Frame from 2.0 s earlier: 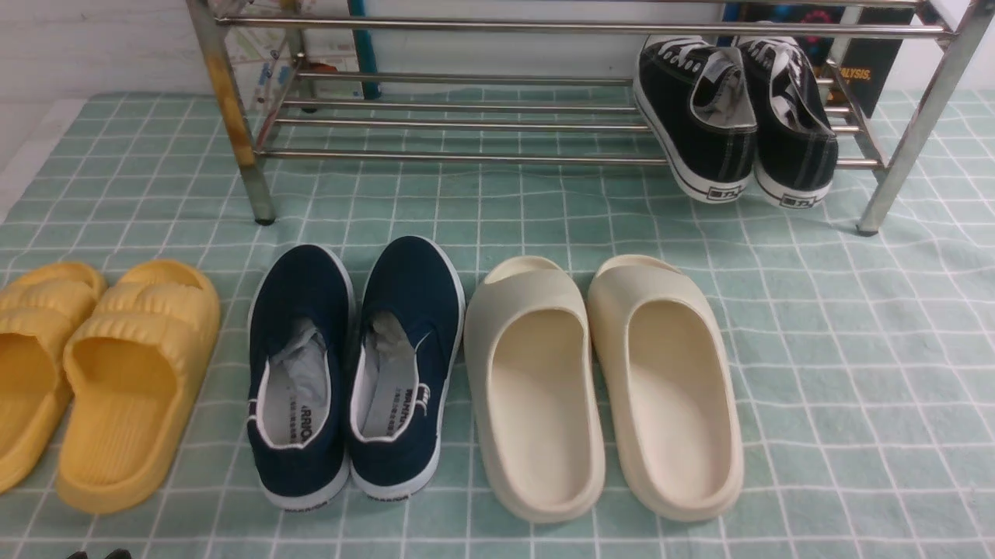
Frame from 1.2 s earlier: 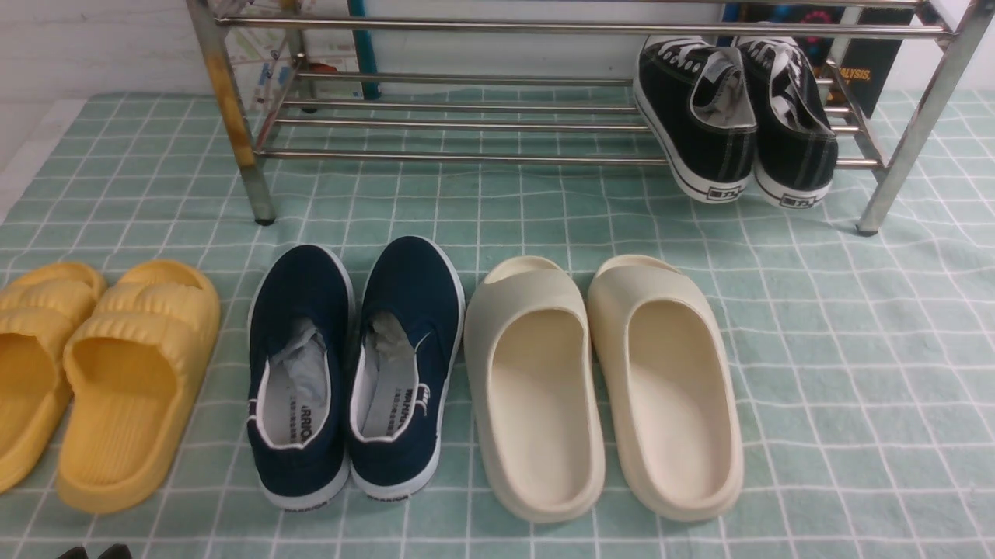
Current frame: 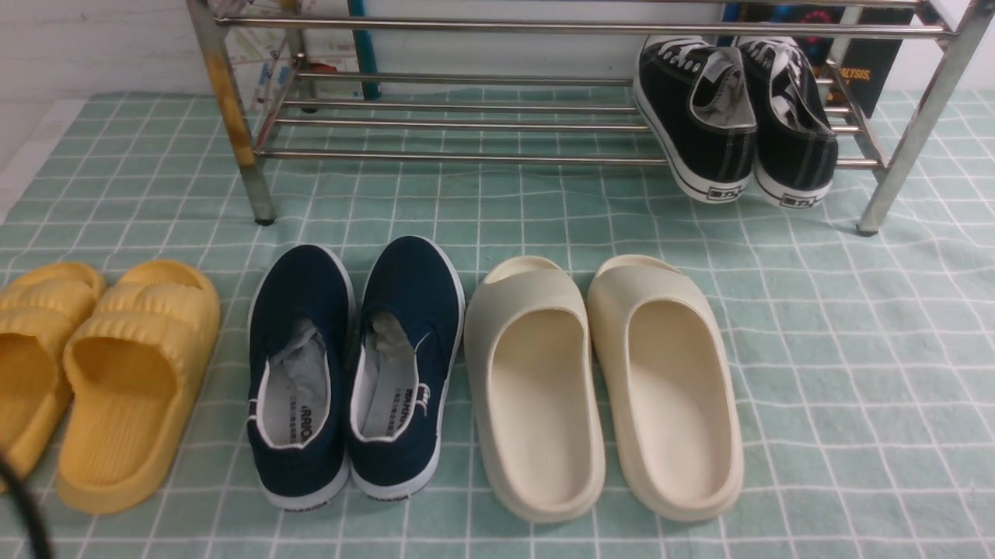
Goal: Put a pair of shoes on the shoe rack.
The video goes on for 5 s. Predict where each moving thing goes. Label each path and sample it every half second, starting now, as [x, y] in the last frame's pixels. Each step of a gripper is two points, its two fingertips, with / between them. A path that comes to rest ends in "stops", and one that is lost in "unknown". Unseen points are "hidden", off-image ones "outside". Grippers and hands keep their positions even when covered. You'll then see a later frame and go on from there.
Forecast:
navy slip-on shoe: [302, 374] [302, 374] [303, 374] [305, 293] [326, 183] [379, 113] [380, 113] [380, 118] stops
navy slip-on shoe: [403, 366] [403, 366] [403, 366] [403, 366] [403, 366] [403, 366] [403, 366] [403, 366] [403, 366] [402, 366] [407, 343]
robot's left gripper: outside [225, 377]/[239, 372] [253, 401]/[296, 385] [258, 344]/[262, 343] [301, 163]/[305, 161] [359, 106]/[362, 105] [356, 101]/[360, 100] [306, 108]/[363, 92] [272, 151]/[325, 138] [343, 372]/[389, 365] [350, 363]/[353, 363]

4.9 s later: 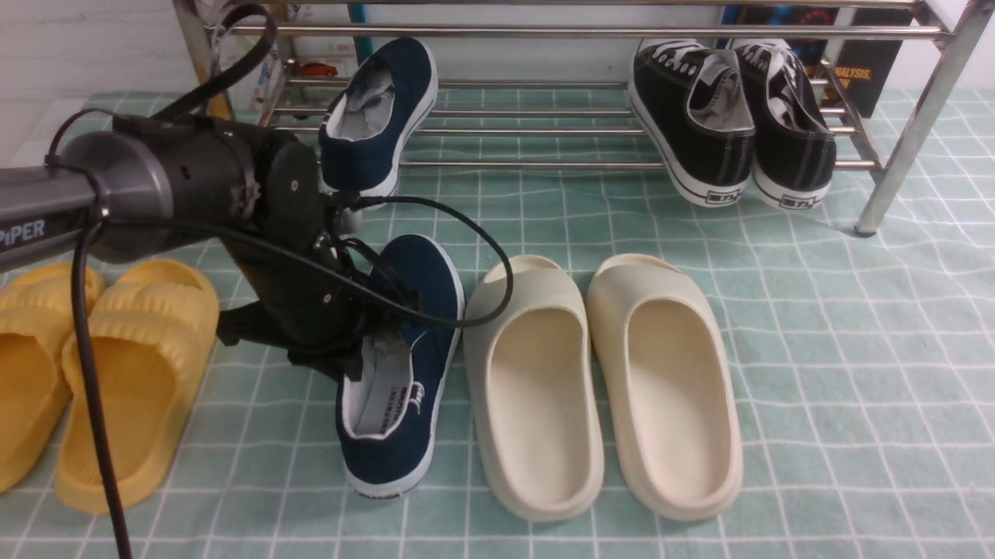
navy slip-on shoe: [378, 123] [401, 116] [424, 112] [420, 109] [410, 106] stops
navy slip-on shoe: [400, 366] [435, 247] [446, 208] [351, 151] [337, 320] [495, 188] [509, 137] [506, 123] [506, 109] [514, 99] [497, 112]
robot's left gripper: [354, 370]/[356, 369] [398, 216]/[401, 216] [418, 180]/[421, 180] [315, 110]/[318, 110] [319, 277]/[323, 276] [462, 169]/[464, 167] [497, 102]/[499, 100] [502, 108]/[504, 106] [501, 82]/[503, 81] [501, 62]/[503, 61] [485, 85]/[523, 64]

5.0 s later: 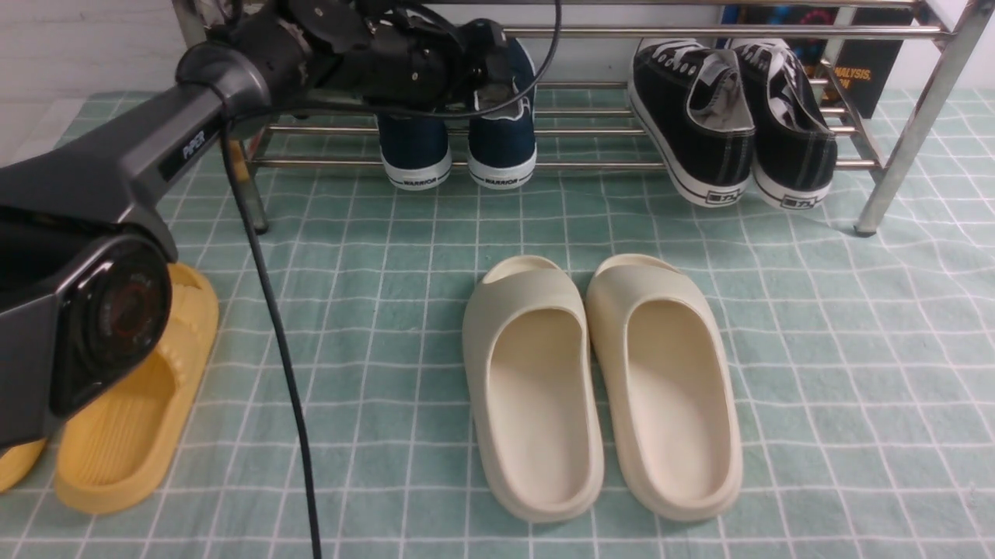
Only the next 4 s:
robot's left gripper: [485, 85]/[523, 64] [439, 69]/[465, 67] [272, 37]/[272, 37] [135, 261]/[135, 261] [142, 483]/[142, 483] [75, 536]/[75, 536] outside stops

